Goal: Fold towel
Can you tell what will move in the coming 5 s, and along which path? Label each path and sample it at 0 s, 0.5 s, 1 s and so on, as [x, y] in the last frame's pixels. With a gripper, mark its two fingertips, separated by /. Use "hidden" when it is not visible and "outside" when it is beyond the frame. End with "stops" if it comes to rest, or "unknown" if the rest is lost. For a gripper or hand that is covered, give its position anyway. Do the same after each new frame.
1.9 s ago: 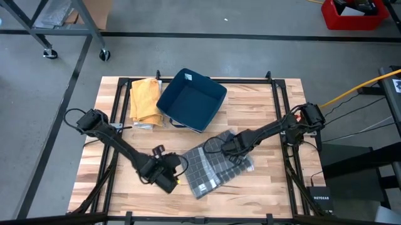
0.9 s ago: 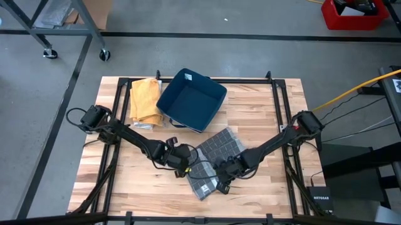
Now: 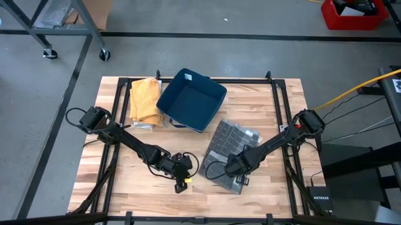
gray checked towel: [231, 157] [232, 155] [229, 157] [226, 161] [223, 165] stops
robot's left gripper: [190, 176]/[190, 180] [203, 163]/[203, 168] [207, 163]/[207, 168] [201, 183]/[201, 187] [209, 187]/[207, 192] [202, 188]/[201, 194] [198, 191]/[194, 200] [198, 191]/[194, 199] [201, 190]/[196, 198] [203, 188]/[198, 195] [204, 188]/[198, 193]
robot's right gripper: [244, 168]/[245, 167] [241, 166]/[242, 165] [240, 172]/[240, 171] [245, 179]/[244, 178] [244, 188]/[244, 186] [252, 202]/[252, 201] [248, 199]/[247, 197] [252, 201]/[252, 198] [259, 213]/[257, 203] [248, 204]/[244, 195] [249, 203]/[245, 194]

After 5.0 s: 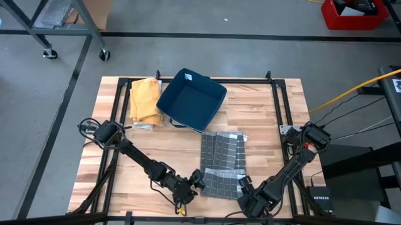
gray checked towel: [223, 165] [223, 165] [221, 166] [220, 168] [218, 172] [214, 184] [210, 184] [205, 174] [198, 169] [193, 168] [188, 166]
robot's left gripper: [204, 188]/[198, 193] [206, 190]/[201, 193] [206, 193]/[201, 195] [201, 197]/[200, 199] [201, 199]/[201, 199] [200, 217]/[200, 217] [201, 208]/[201, 208] [199, 194]/[199, 194] [197, 187]/[197, 187] [191, 183]/[191, 183] [180, 179]/[180, 179]
robot's right gripper: [249, 203]/[245, 194] [248, 202]/[244, 194] [247, 202]/[243, 194] [244, 202]/[242, 198] [243, 204]/[243, 203] [243, 214]/[243, 213] [234, 195]/[234, 195] [229, 175]/[229, 174] [222, 160]/[222, 159] [213, 155]/[213, 155] [196, 149]/[196, 148]

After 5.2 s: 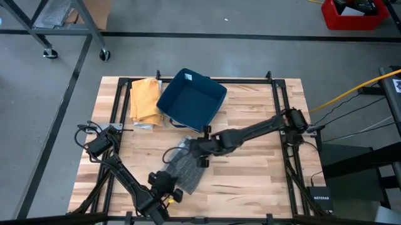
dark blue fabric bin: [192, 100] [191, 99] [191, 99] [191, 99] [191, 99] [191, 99] [191, 99] [191, 99] [191, 99] [191, 99] [201, 100]
robot's left gripper: [177, 178]/[177, 178] [165, 176]/[165, 176] [165, 176]/[166, 177] [165, 176]/[166, 177] [164, 175]/[166, 176] [158, 172]/[160, 173] [155, 175]/[158, 177] [155, 186]/[156, 187] stops
robot's right gripper: [195, 146]/[195, 146] [197, 146]/[197, 144] [202, 147]/[202, 145] [197, 166]/[197, 164] [196, 168]/[195, 166] [198, 164]/[198, 163] [201, 164]/[201, 162] [196, 162]/[196, 160] [186, 133]/[186, 132] [194, 107]/[195, 106] [218, 104]/[218, 104]

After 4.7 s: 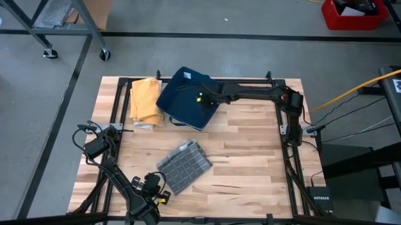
dark blue fabric bin: [191, 99] [208, 101] [220, 101] [224, 101] stops
robot's left gripper: [156, 183]/[156, 183] [156, 183]/[157, 183] [156, 183]/[157, 183] [159, 182]/[159, 182] [162, 184]/[164, 185] [161, 190]/[168, 193] [167, 193]/[175, 195] [169, 191]/[176, 192] [169, 191]/[176, 192] [169, 188]/[177, 190] [169, 186]/[177, 187]
robot's right gripper: [205, 102]/[205, 102] [232, 100]/[232, 100] [252, 85]/[253, 84] [243, 83]/[243, 82] [231, 108]/[231, 108] [228, 142]/[228, 140] [221, 152]/[222, 146] [207, 156]/[208, 150] [201, 156]/[203, 150] [199, 160]/[202, 155] [195, 158]/[196, 158]

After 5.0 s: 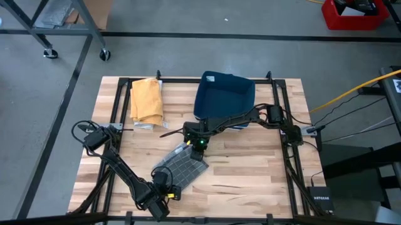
gray checked towel: [180, 167] [175, 165] [172, 151] [168, 136] [168, 131] [174, 141] [179, 151] [178, 152] [174, 150] stops
dark blue fabric bin: [224, 101] [224, 101] [224, 101] [224, 101] [222, 99] [217, 96] [211, 93] [208, 93] stops
robot's left gripper: [169, 186]/[177, 187] [163, 186]/[168, 187] [161, 191]/[165, 193] [161, 189]/[163, 191] [159, 192]/[161, 193] [164, 192]/[166, 193] [168, 198]/[170, 199] [169, 197]/[171, 199] [169, 197]/[171, 199] [169, 194]/[170, 195] [169, 195]/[170, 195]
robot's right gripper: [195, 158]/[196, 158] [191, 155]/[191, 155] [176, 139]/[176, 139] [170, 122]/[170, 122] [176, 123]/[176, 123] [185, 136]/[186, 136] [192, 142]/[192, 141] [191, 141]/[191, 140] [184, 138]/[185, 135] [183, 139]/[185, 133] [171, 123]/[173, 116]

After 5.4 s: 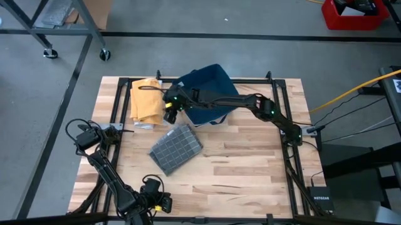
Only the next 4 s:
dark blue fabric bin: [207, 94] [227, 95] [242, 95] [247, 96] stops
robot's left gripper: [169, 194]/[170, 195] [169, 194]/[170, 194] [170, 194]/[170, 195] [169, 190]/[170, 190] [166, 180]/[167, 180] [150, 175]/[154, 177] [152, 174]/[159, 175] [153, 175]/[160, 176] [151, 172]/[158, 173]
robot's right gripper: [163, 110]/[165, 104] [178, 96]/[182, 91] [201, 101]/[204, 96] [193, 104]/[196, 99] [191, 116]/[194, 111] [201, 134]/[203, 129] [199, 134]/[200, 128] [200, 137]/[201, 132] [215, 110]/[215, 103]

